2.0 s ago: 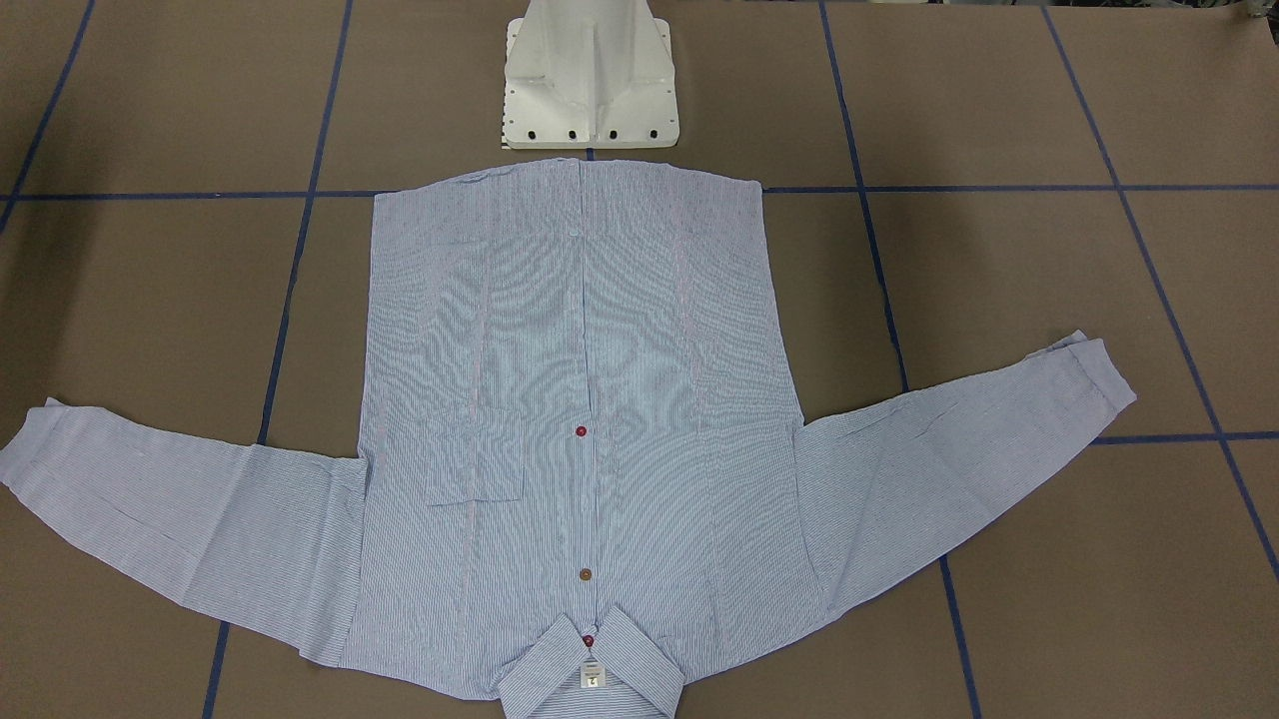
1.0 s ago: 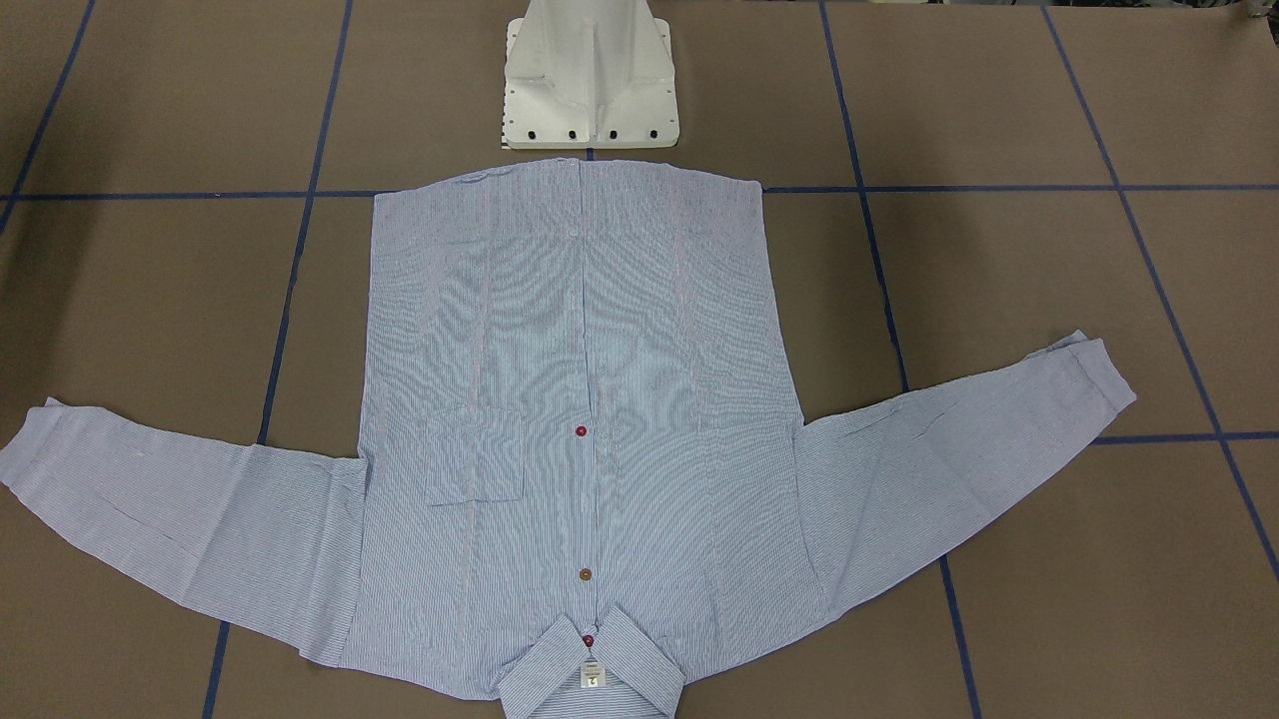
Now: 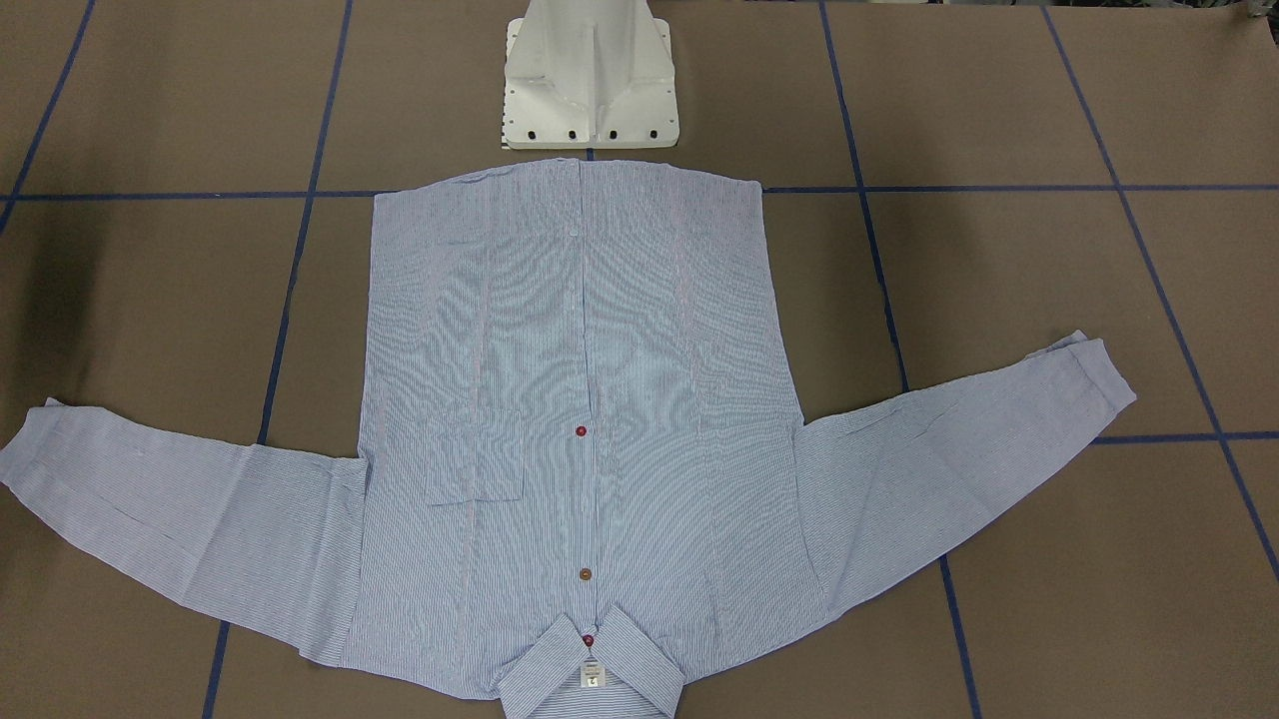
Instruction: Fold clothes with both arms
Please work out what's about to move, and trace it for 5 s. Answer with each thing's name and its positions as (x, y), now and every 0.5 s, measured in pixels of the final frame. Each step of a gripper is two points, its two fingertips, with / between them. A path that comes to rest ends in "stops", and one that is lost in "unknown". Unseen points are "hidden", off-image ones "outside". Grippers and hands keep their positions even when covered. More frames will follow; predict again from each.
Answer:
light blue striped shirt: (580, 443) (580, 443) (580, 443) (580, 443) (580, 443) (593, 442) (607, 441) (621, 439) (628, 437) stops
robot's right gripper: outside (52, 424)/(3, 400) (59, 431)/(16, 401) (64, 429)/(25, 401) (64, 423)/(43, 408) (69, 420)/(67, 420) (169, 465)/(168, 464) (414, 475)/(412, 474) (610, 460)/(608, 459) (660, 454)/(658, 454) (693, 450)/(652, 444)

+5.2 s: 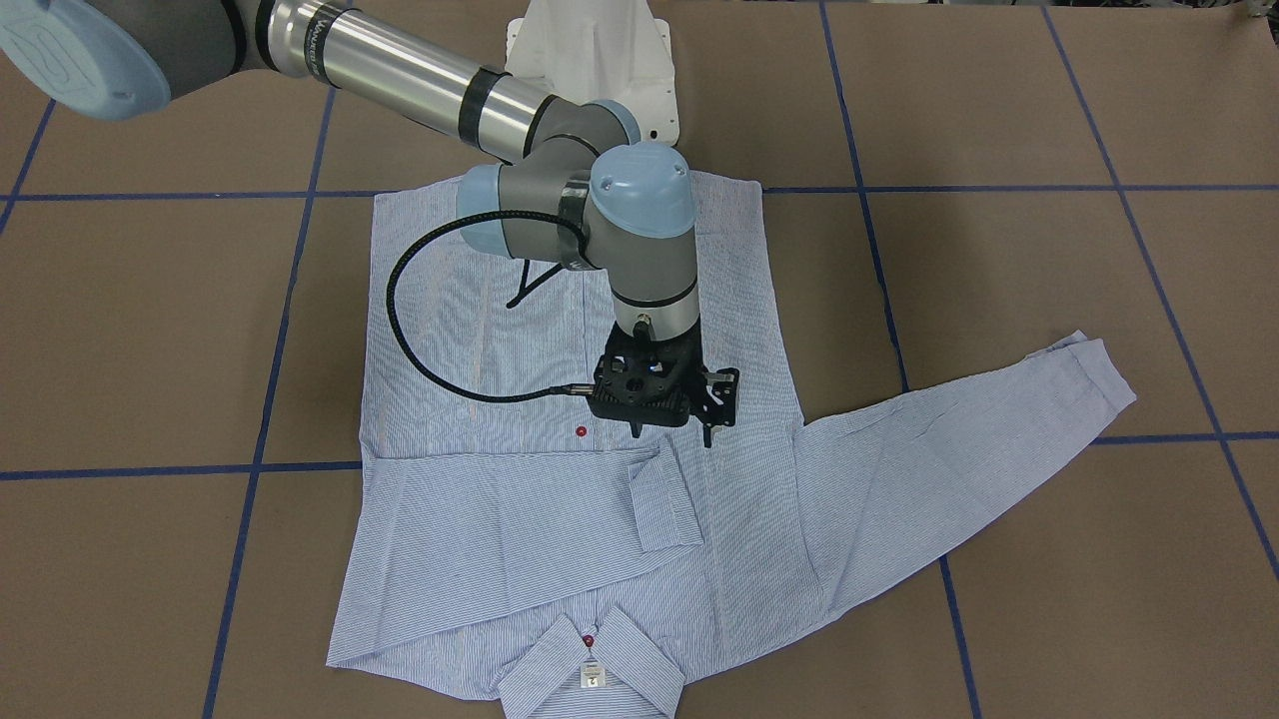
robot's left gripper: outside outside outside outside outside/(1229, 352) outside/(1201, 380) (1261, 389)/(1194, 375) (1194, 364)/(1142, 356) (1168, 347)/(1123, 345) (1150, 346)/(1109, 348) (1113, 343)/(1074, 346)
robot's right gripper: (705, 443)/(641, 434) (689, 417)/(612, 403) (667, 405)/(588, 387) (638, 396)/(557, 374) (577, 383)/(490, 365) (462, 405)/(365, 393) (390, 427)/(293, 423) (382, 426)/(286, 422) stops

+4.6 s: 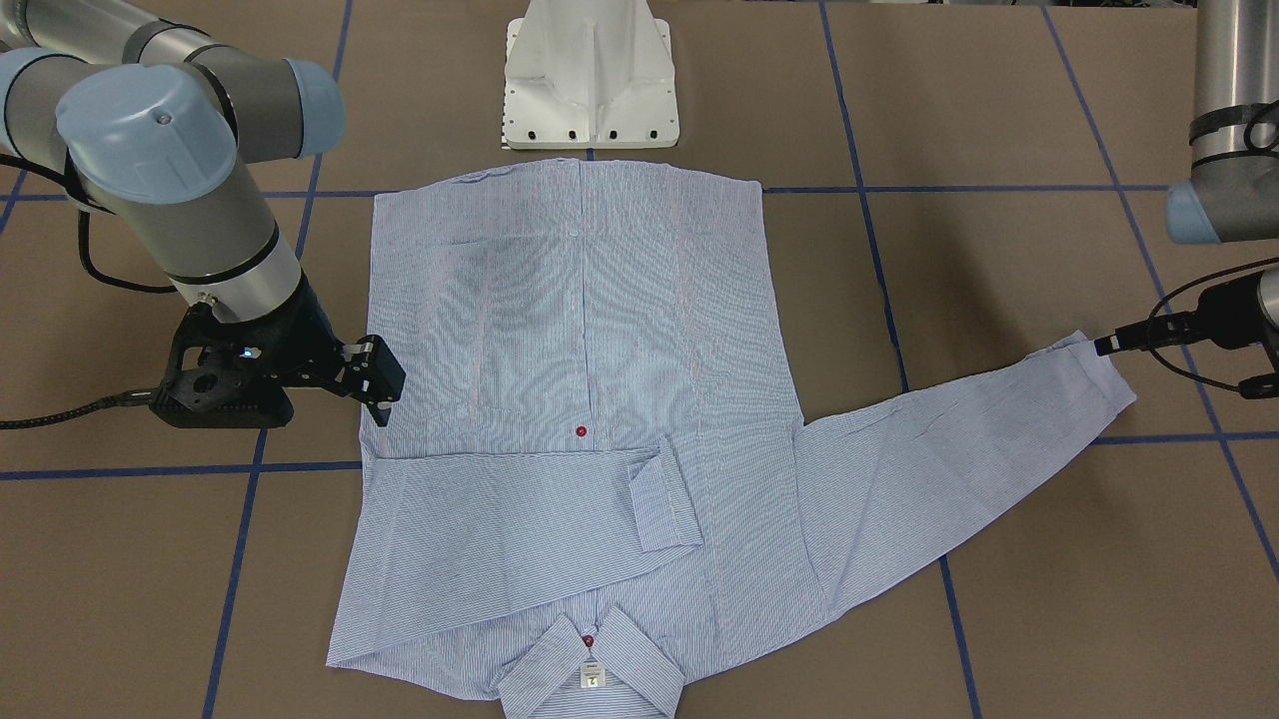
light blue striped shirt: (636, 435) (636, 435) (637, 435) (637, 435) (619, 435) (600, 434) (587, 433) stops
robot's left gripper: (1138, 346)/(1098, 349) (1106, 342)/(1068, 345) (1086, 343)/(1067, 345) (1064, 345)/(1064, 345) (1001, 390)/(1001, 390) (823, 408)/(822, 408) (598, 406)/(598, 406) (495, 395)/(495, 395) (471, 396)/(469, 397) (490, 376)/(430, 399) (539, 323)/(469, 336)
robot's right gripper: (383, 420)/(291, 420) (379, 421)/(287, 420) (377, 421)/(286, 420) (371, 421)/(280, 420) (313, 432)/(221, 431) (234, 444)/(140, 442) (165, 445)/(70, 443) (156, 444)/(61, 441) (156, 446)/(61, 442) (175, 438)/(83, 434) (294, 353)/(219, 338)

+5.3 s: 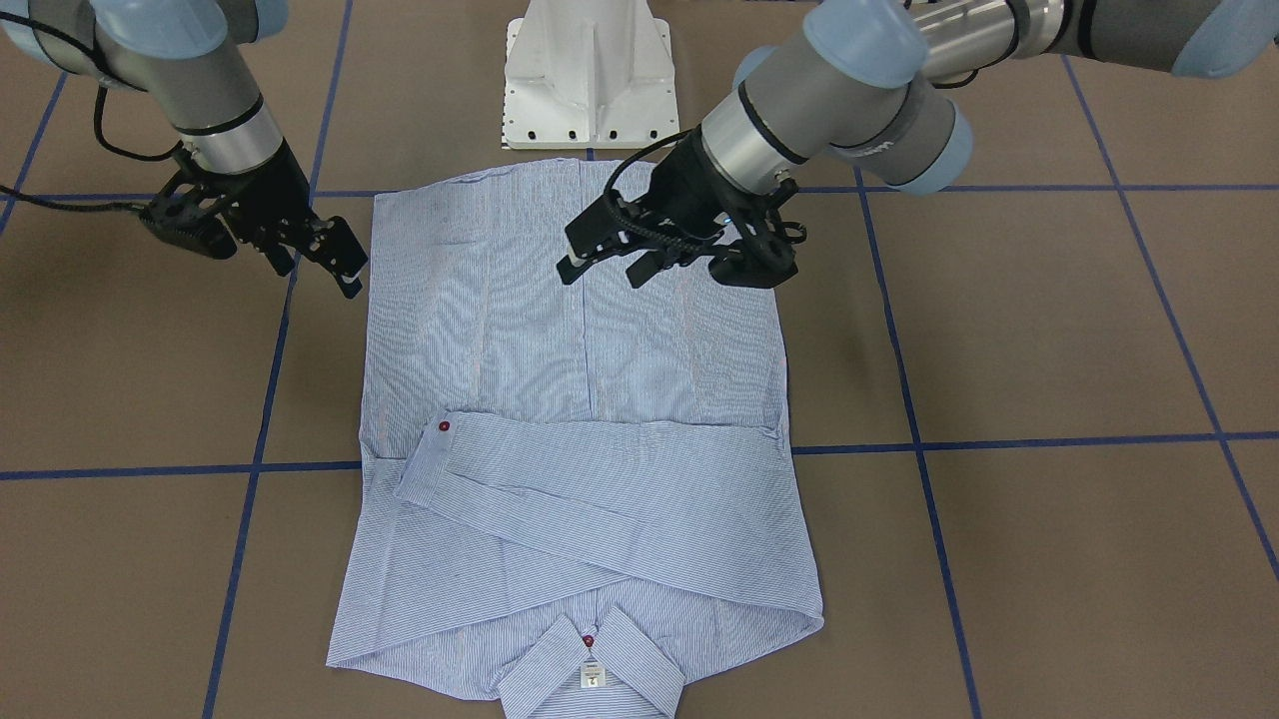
robot's left gripper: (625, 284)/(561, 279) (803, 264)/(746, 239) (877, 243)/(819, 206) (881, 234)/(823, 194) (882, 233)/(823, 193) (883, 234)/(825, 194) (885, 234)/(828, 195) (891, 235)/(834, 198) (879, 227)/(821, 208) (825, 171)/(775, 166) (788, 153)/(739, 159)
robot's right gripper: (352, 297)/(290, 277) (373, 237)/(325, 217) (383, 206)/(344, 183) (392, 206)/(358, 182) (399, 209)/(367, 187) (400, 212)/(374, 194) (394, 213)/(376, 200) (384, 205)/(384, 205) (389, 196)/(389, 196) stops

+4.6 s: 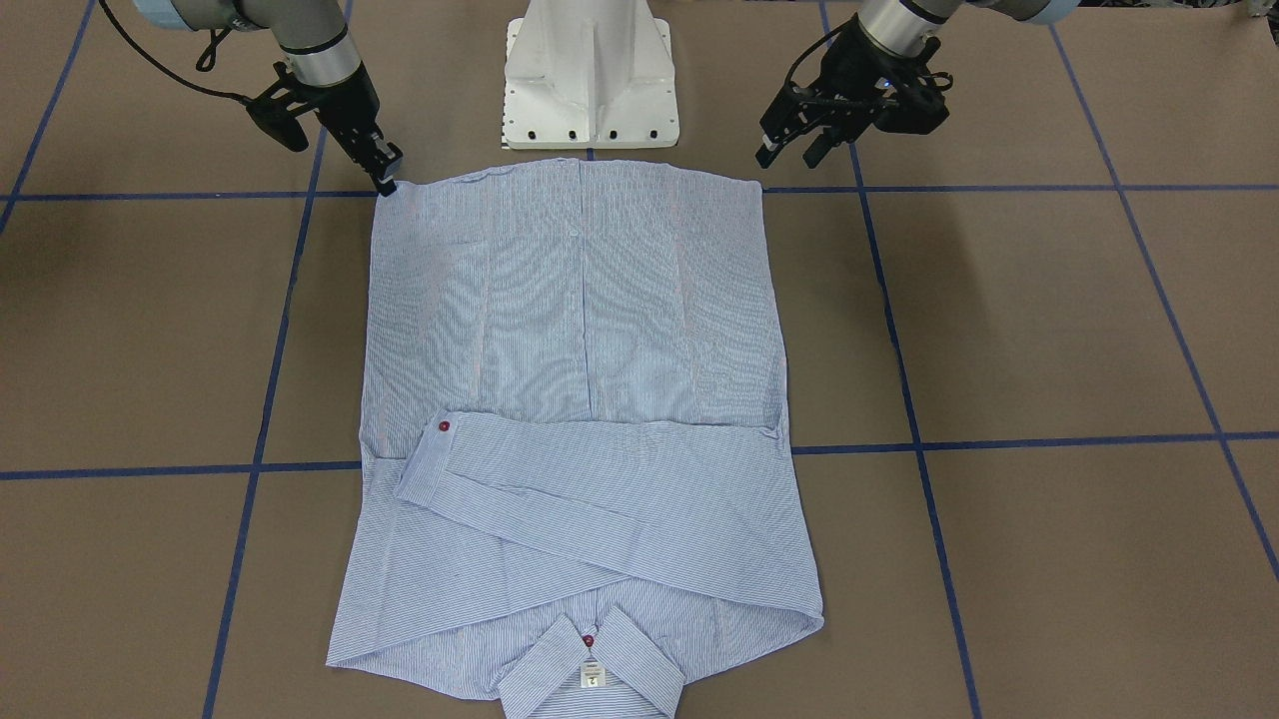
robot's left gripper: (807, 166)/(760, 165) (784, 157)/(738, 164) (780, 178)/(742, 188) (768, 177)/(733, 188) (763, 177)/(730, 189) (762, 181)/(731, 193) (764, 184)/(732, 195) (763, 187)/(734, 198) (750, 189)/(742, 192) (736, 159)/(735, 159) (737, 165)/(735, 165)
robot's right gripper: (389, 195)/(389, 195) (389, 196)/(388, 196) (388, 197)/(387, 197) (387, 198)/(387, 197) (386, 198)/(386, 198) (385, 199)/(384, 199) (384, 199)/(384, 199) (384, 199)/(384, 199) (384, 199)/(384, 199) (383, 198)/(383, 197) (356, 213)/(355, 213)

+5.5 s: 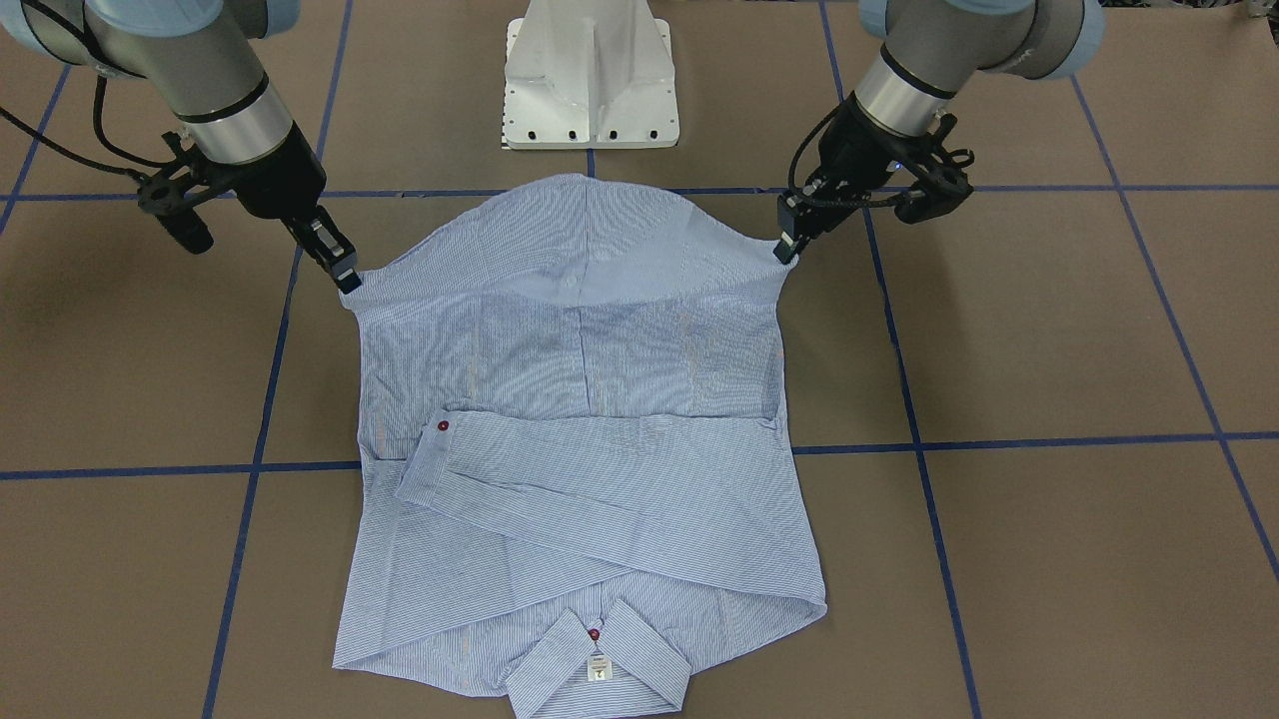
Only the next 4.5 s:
light blue striped shirt: (578, 447) (580, 474) (582, 501) (583, 527) stops
robot's left gripper: (782, 260)/(781, 260) (817, 352)/(816, 353) (831, 446)/(830, 447) (839, 533)/(838, 534) (846, 563)/(845, 564) (849, 565)/(839, 572) (849, 561)/(831, 574) (846, 554)/(828, 566) (851, 551)/(833, 564) (859, 550)/(841, 562)
robot's right gripper: (352, 289)/(352, 288) (296, 408)/(296, 407) (297, 519)/(296, 519) (316, 579)/(316, 578) (324, 583)/(324, 583) (337, 592)/(329, 584) (353, 598)/(323, 568) (352, 496)/(325, 462) (362, 432)/(337, 400) (378, 422)/(354, 395)

